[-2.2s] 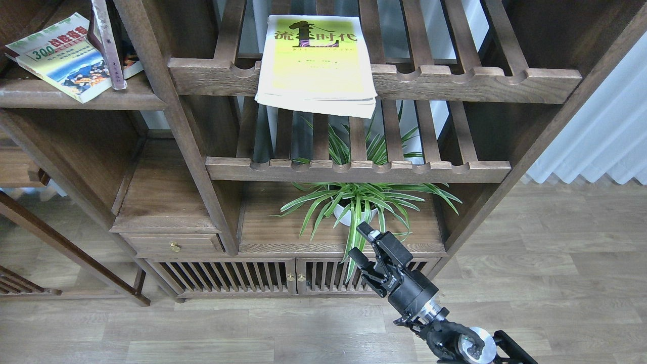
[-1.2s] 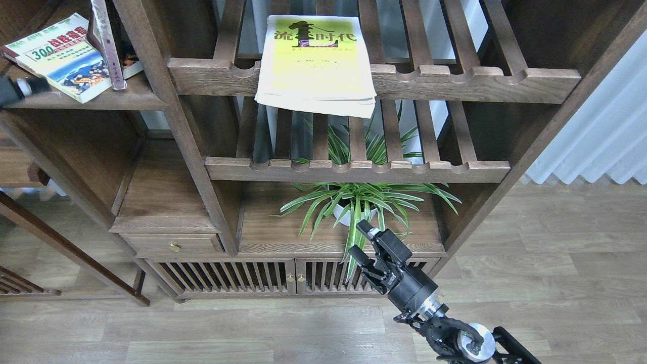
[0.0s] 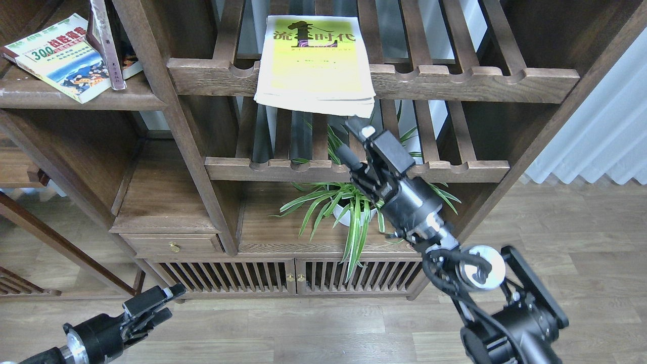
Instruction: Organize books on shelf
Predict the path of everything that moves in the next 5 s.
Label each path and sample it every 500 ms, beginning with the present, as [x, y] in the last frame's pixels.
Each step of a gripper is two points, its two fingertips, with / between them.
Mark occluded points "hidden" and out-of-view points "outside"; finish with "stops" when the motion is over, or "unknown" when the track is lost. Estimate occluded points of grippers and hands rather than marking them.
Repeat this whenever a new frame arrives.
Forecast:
yellow-green book: [315, 63] [315, 63] [315, 61] [311, 56] [314, 62] [330, 97] [328, 164] [324, 206] [320, 229] [322, 237] [323, 245]
robot's left gripper: [172, 283]/[195, 320] [166, 295]/[189, 332] [163, 301]/[186, 337] [163, 306]/[186, 342] [160, 308]/[183, 344] [181, 284]/[208, 314] [217, 268]/[245, 296] [223, 255]/[254, 281] [242, 239]/[276, 268] [253, 212]/[286, 237] [281, 228]/[316, 256]
robot's right gripper: [361, 119]/[320, 149] [356, 87]/[312, 120] [349, 80]/[311, 110] [346, 63]/[335, 71] [341, 65]/[341, 65] [367, 106]/[367, 106] [358, 215]/[358, 215] [344, 220]/[344, 220] [345, 230]/[345, 230] [335, 238]/[335, 238] [329, 238]/[329, 238]

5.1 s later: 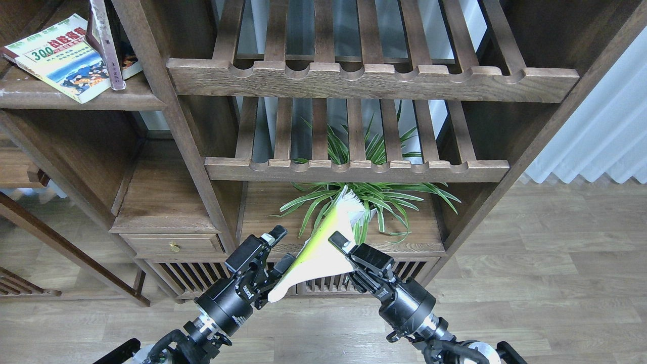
yellow-green book: [323, 247] [310, 233] [304, 233] [304, 224] [303, 220] [277, 240] [185, 239] [99, 177] [46, 94] hidden [0, 30]
robot's left gripper: [280, 230]/[315, 258] [263, 261]/[297, 288] [266, 221]/[302, 246] [292, 210]/[309, 220] [297, 209]/[297, 209] [275, 222]/[275, 222] [173, 232]/[173, 232] [95, 150]/[96, 152] [2, 32]/[3, 34] outside outside
robot's right gripper: [328, 237]/[328, 237] [330, 232]/[329, 232] [320, 239]/[320, 239] [317, 238]/[317, 238] [326, 231]/[308, 250] [334, 237]/[303, 275] [335, 247]/[306, 283] [333, 247]/[305, 284] [335, 247]/[307, 283] [336, 251]/[308, 287] [335, 259]/[306, 295]

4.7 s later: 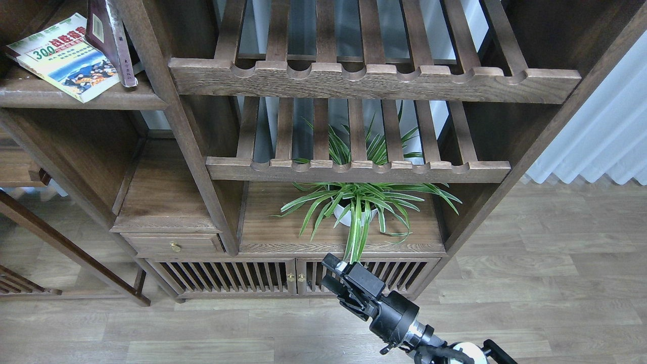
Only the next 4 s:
yellow-green book: hidden [0, 30] [5, 20] [22, 10] [40, 16] [26, 2] stops
robot's left gripper: outside outside outside outside outside outside outside/[68, 36] outside/[46, 91] [79, 161]/[113, 200]

